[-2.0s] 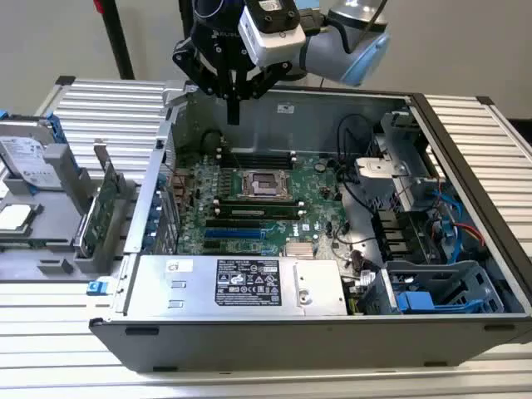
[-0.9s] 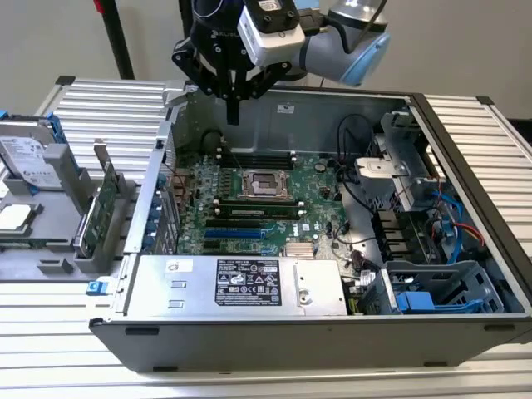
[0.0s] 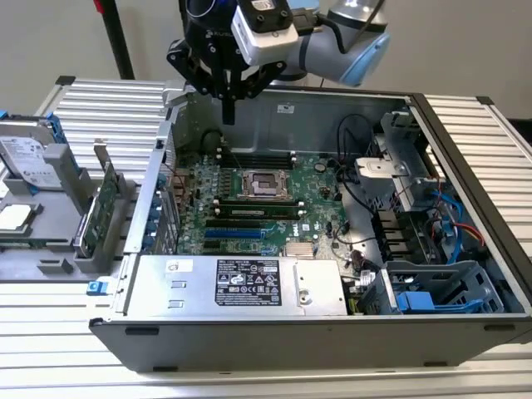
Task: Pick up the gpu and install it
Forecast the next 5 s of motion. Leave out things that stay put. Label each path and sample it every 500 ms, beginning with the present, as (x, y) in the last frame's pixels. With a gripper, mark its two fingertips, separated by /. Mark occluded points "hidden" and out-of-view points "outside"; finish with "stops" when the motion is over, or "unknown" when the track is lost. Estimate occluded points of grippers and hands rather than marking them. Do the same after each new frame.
black robot gripper: (226, 123)/(232, 123) (221, 123)/(227, 123) (217, 123)/(223, 123) (213, 123)/(219, 123) (210, 123)/(216, 123) (206, 122)/(212, 122) (202, 122)/(208, 122) (197, 122)/(202, 122) (191, 122)/(197, 122) (186, 122)/(192, 122) (181, 122)/(187, 122)

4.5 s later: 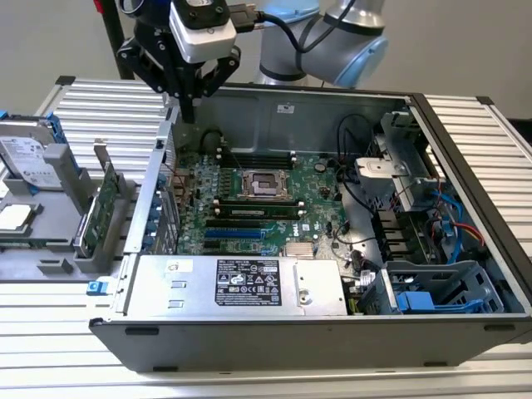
black robot gripper: (186, 122)/(192, 122) (181, 122)/(187, 122) (176, 122)/(182, 122) (171, 121)/(176, 121) (166, 121)/(172, 121) (161, 121)/(167, 121) (156, 121)/(162, 121) (152, 121)/(157, 121) (147, 121)/(153, 121) (143, 121)/(149, 121) (138, 121)/(144, 121)

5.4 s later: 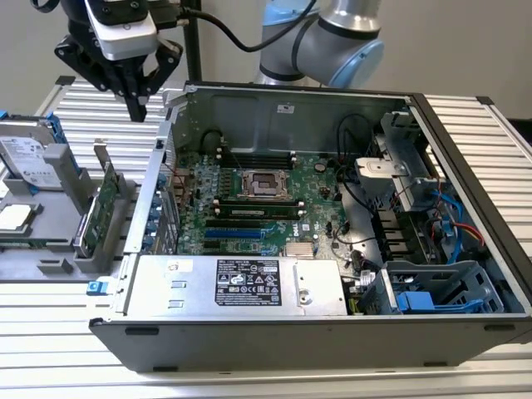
black robot gripper: (135, 121)/(141, 121) (129, 121)/(135, 121) (123, 121)/(129, 121) (118, 120)/(123, 120) (113, 120)/(118, 120) (108, 120)/(114, 120) (104, 120)/(110, 120) (99, 120)/(105, 120) (95, 120)/(101, 120) (88, 119)/(94, 119) (82, 119)/(88, 119)

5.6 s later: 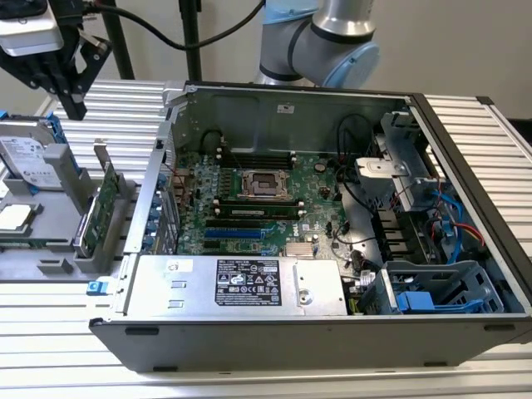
black robot gripper: (74, 119)/(80, 119) (67, 119)/(73, 119) (61, 118)/(67, 118) (56, 118)/(61, 118) (52, 118)/(58, 118) (49, 118)/(54, 118) (46, 119)/(52, 119) (45, 120)/(51, 120) (43, 123)/(49, 123) (41, 125)/(47, 125) (39, 128)/(45, 128)

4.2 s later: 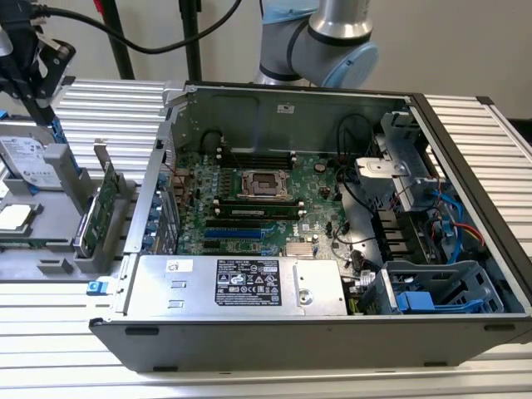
black robot gripper: (42, 124)/(48, 124) (40, 126)/(46, 126) (38, 129)/(44, 129) (37, 132)/(42, 132) (35, 135)/(40, 135) (33, 138)/(39, 138) (31, 140)/(37, 140) stops

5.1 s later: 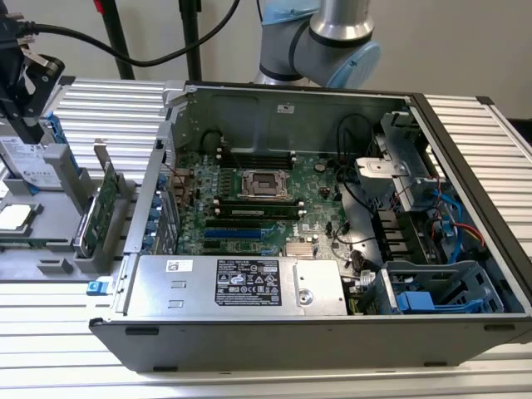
black robot gripper: (30, 142)/(36, 142) (30, 142)/(36, 142) (30, 142)/(36, 142) (30, 142)/(36, 142) (19, 141)/(46, 142) (17, 142)/(49, 143) (18, 142)/(50, 143) (19, 143)/(51, 144) stops

